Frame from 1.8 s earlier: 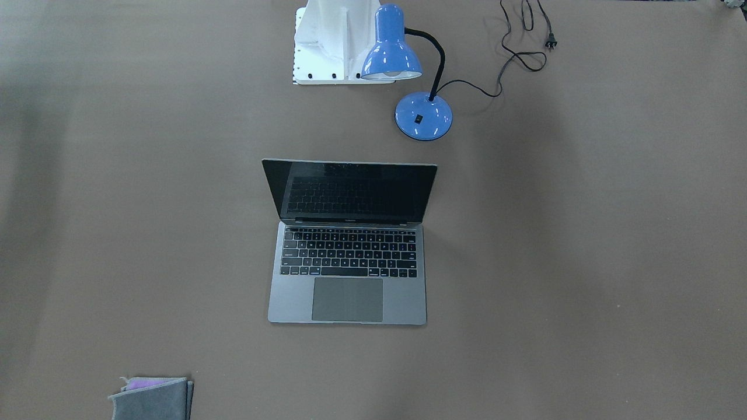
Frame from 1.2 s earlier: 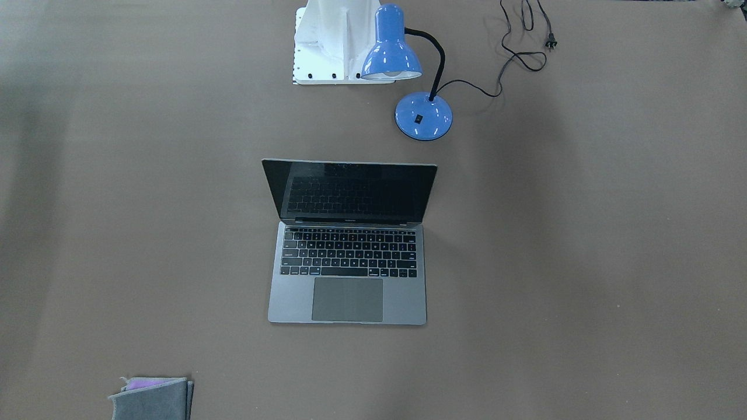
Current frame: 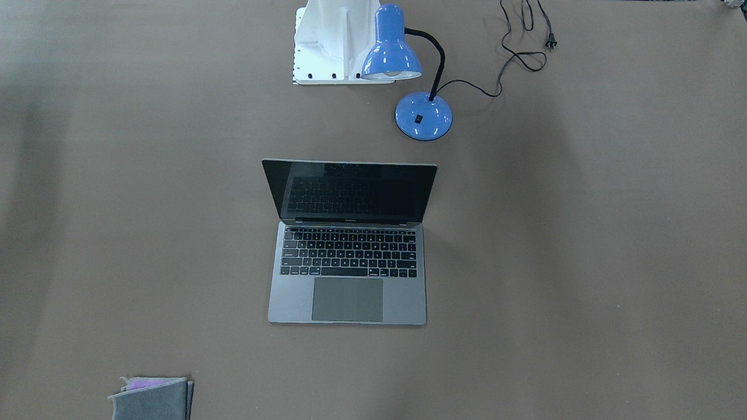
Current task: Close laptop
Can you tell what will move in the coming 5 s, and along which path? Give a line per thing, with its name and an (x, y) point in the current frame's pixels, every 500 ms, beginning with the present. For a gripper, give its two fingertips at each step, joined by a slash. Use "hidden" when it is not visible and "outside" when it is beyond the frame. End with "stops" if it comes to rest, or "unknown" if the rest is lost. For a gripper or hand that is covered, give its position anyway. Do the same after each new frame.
robot's left gripper: outside outside outside outside outside/(708, 177) (637, 175)/(618, 159) (520, 134)/(520, 134) (454, 127)/(454, 127) (420, 131)/(420, 131) (413, 141)/(413, 141) (411, 144)/(411, 144)
robot's right gripper: outside outside outside outside (4, 160)/outside (76, 144)/(65, 149) (129, 115)/(129, 115) (211, 113)/(211, 113) (249, 117)/(249, 117) (262, 120)/(262, 120) (278, 130)/(278, 130)

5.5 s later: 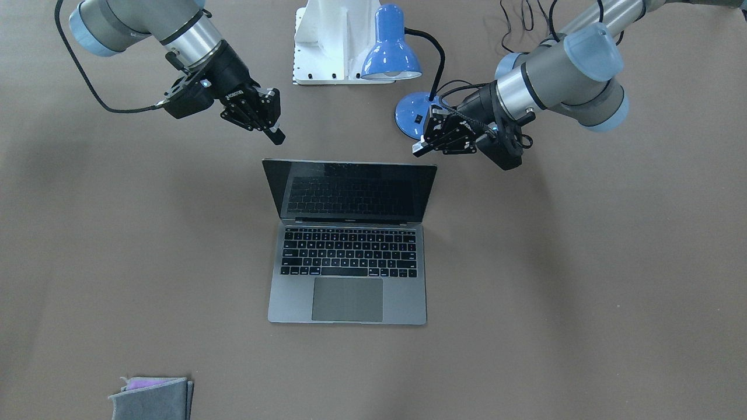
grey laptop: (349, 239) (349, 244) (349, 249) (349, 256) (348, 264) (348, 271) stops
robot's left gripper: (412, 158)/(412, 158) (419, 171)/(419, 171) (424, 181)/(424, 181) (423, 194)/(423, 194) (419, 219)/(419, 219) (418, 254)/(418, 254) (415, 297)/(415, 297) (414, 306)/(414, 306) (446, 272)/(438, 271) (580, 251)/(538, 241) (717, 233)/(666, 219)
robot's right gripper: (284, 145)/(284, 145) (282, 157)/(282, 157) (276, 178)/(276, 178) (271, 192)/(271, 192) (267, 221)/(267, 221) (263, 245)/(263, 245) (264, 273)/(264, 273) (262, 286)/(262, 286) (214, 272)/(214, 272) (128, 256)/(117, 255) (17, 217)/outside

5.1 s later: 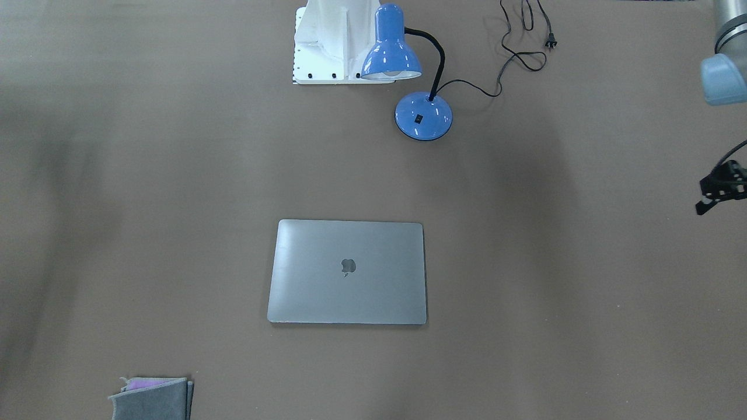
robot's left gripper: (745, 227)/(693, 213) outside outside outside stops

